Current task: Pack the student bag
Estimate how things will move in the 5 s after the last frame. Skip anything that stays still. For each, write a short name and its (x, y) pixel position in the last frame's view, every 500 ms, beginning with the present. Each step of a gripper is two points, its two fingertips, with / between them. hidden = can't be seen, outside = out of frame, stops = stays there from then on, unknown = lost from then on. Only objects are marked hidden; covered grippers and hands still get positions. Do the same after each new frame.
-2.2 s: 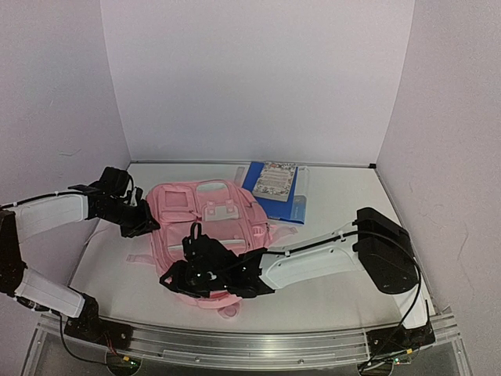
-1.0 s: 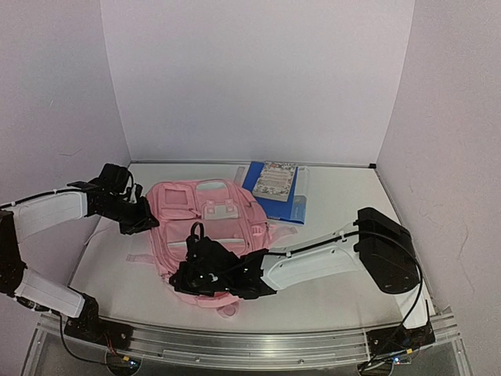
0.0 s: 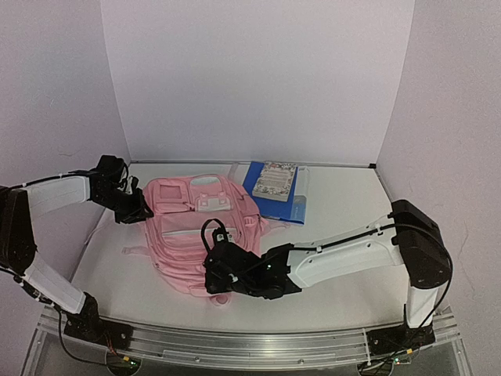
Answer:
robot's left gripper: (148, 217)/(152, 214) (135, 237)/(149, 224) (149, 257)/(158, 247) (155, 250)/(156, 248) (148, 246)/(149, 245) (151, 206)/(173, 201) (208, 221)/(233, 234) (220, 229)/(235, 239) (226, 235)/(229, 237) (222, 242)/(223, 243) (219, 247)/(221, 248)
robot's right gripper: (211, 274)/(211, 274) (201, 277)/(201, 277) (200, 277)/(200, 277) (218, 273)/(219, 272) (245, 252)/(245, 252) (245, 248)/(246, 248) (245, 249)/(245, 249) (245, 250)/(246, 250) (247, 250)/(247, 249) (248, 248)/(248, 248) (248, 236)/(249, 236)

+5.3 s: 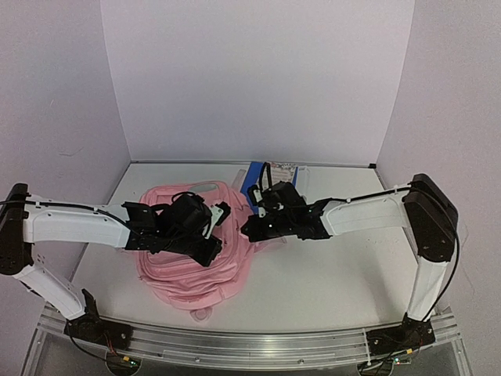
pink backpack: (196, 243) (188, 244) (180, 246) (174, 246) stops
robot's left gripper: (218, 250)/(220, 251) (216, 252)/(217, 252) (199, 244)/(200, 245) (187, 237)/(188, 238) (186, 237)/(188, 238) (186, 236)/(187, 237) (185, 237)/(186, 237) (186, 235)/(187, 236) (192, 229)/(194, 229) stops
robot's right gripper: (245, 228)/(245, 228) (241, 221)/(241, 221) (248, 201)/(261, 201) (250, 234)/(259, 233) (237, 241)/(244, 239) (234, 240)/(240, 238) (232, 242)/(236, 239) (238, 239)/(238, 239) (236, 249)/(236, 249) (237, 235)/(242, 234) (232, 239)/(238, 236)

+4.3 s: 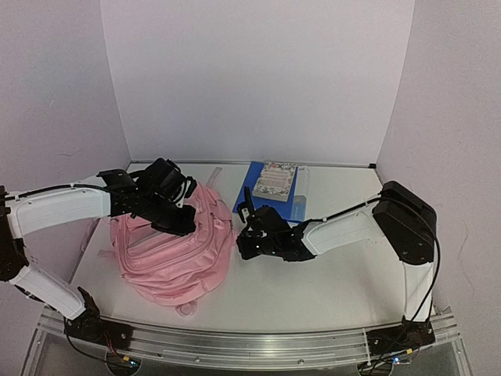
pink backpack: (172, 243) (172, 243) (172, 243) (172, 243) (172, 243) (170, 245) (166, 248) (161, 250) (158, 252) stops
robot's left gripper: (193, 228)/(194, 229) (192, 227)/(193, 227) (192, 227)/(193, 227) (191, 226)/(192, 226) (191, 226)/(192, 226) (187, 226)/(189, 226) (175, 230)/(176, 230) (165, 228)/(166, 228) (161, 217)/(162, 217) stops
robot's right gripper: (238, 241)/(242, 240) (233, 237)/(239, 235) (231, 237)/(236, 234) (237, 236)/(237, 236) (234, 238)/(234, 238) (236, 235)/(242, 232) (230, 240)/(235, 237) (225, 249)/(228, 247) (221, 242)/(226, 239) (220, 244)/(224, 242) (217, 241)/(220, 240)

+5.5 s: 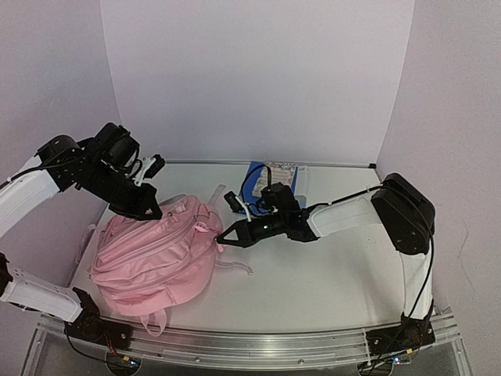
pink backpack: (156, 254) (164, 251) (173, 245) (180, 238) (186, 234) (189, 233) (189, 233) (194, 233) (208, 233) (219, 233) (219, 232)
robot's left gripper: (159, 215)/(161, 215) (178, 213)/(179, 213) (196, 212)/(197, 212) (216, 207)/(217, 207) (212, 197)/(231, 196) (188, 236)/(212, 250) (187, 242)/(196, 248) (205, 246)/(206, 247) (231, 243)/(232, 243) (238, 235)/(239, 235) (237, 231)/(238, 231)
robot's right gripper: (219, 240)/(219, 240) (220, 245)/(220, 245) (216, 261)/(216, 261) (218, 269)/(219, 269) (228, 264)/(228, 264) (230, 263)/(230, 263) (230, 263)/(231, 263) (238, 262)/(238, 262) (242, 275)/(242, 275) (230, 276)/(230, 276) (211, 285)/(211, 285)

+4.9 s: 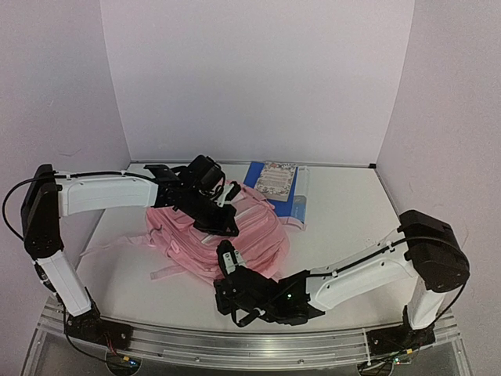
pink backpack: (219, 233) (220, 231) (221, 230) (218, 226) (211, 226) (203, 226) (197, 215) (191, 218) (187, 223) (184, 226) (183, 226)
robot's left gripper: (236, 232)/(237, 232) (239, 226)/(240, 226) (237, 224)/(238, 224) (226, 206)/(227, 206) (211, 201)/(212, 201) (203, 201)/(204, 201) (174, 166)/(175, 166) (172, 177)/(173, 177) (167, 190)/(168, 190) stops
robot's right gripper: (215, 285)/(215, 285) (203, 282)/(203, 282) (190, 283)/(196, 280) (196, 284)/(224, 269) (245, 251)/(275, 252) (253, 264)/(262, 266) (255, 256)/(255, 256) (249, 249)/(270, 252) (281, 195)/(309, 201) (286, 183)/(302, 191) (279, 185)/(290, 193)

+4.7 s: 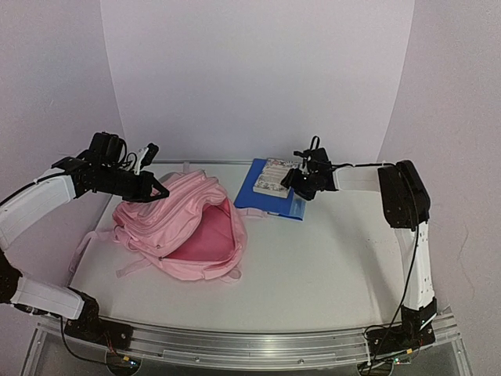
blue folder: (274, 190) (274, 189) (278, 194) (293, 207) (306, 220) (308, 222) stops
book with floral cover: (276, 178) (273, 177) (274, 180) (288, 194) (302, 207) (304, 209) (302, 208) (299, 207) (294, 204) stops
clear plastic pencil case: (301, 191) (300, 191) (305, 195) (321, 209) (335, 222) (337, 224) stops
robot's left gripper: (167, 193)/(167, 193) (166, 192)/(167, 192) (166, 192)/(167, 192) (166, 192)/(166, 192) (166, 192)/(167, 192) (166, 193)/(167, 193) (166, 193)/(167, 193) (166, 193)/(167, 193) (166, 193)/(167, 193) (166, 186)/(176, 185) (216, 197)/(231, 192)
robot's right gripper: (282, 184)/(296, 192) (280, 188)/(285, 192) (288, 190)/(288, 190) (308, 203)/(308, 203) (322, 214)/(324, 216) (314, 222)/(325, 228) (309, 221)/(318, 228) (304, 213)/(312, 221) (302, 221)/(307, 225) (308, 223)/(308, 223) (314, 245)/(318, 248)

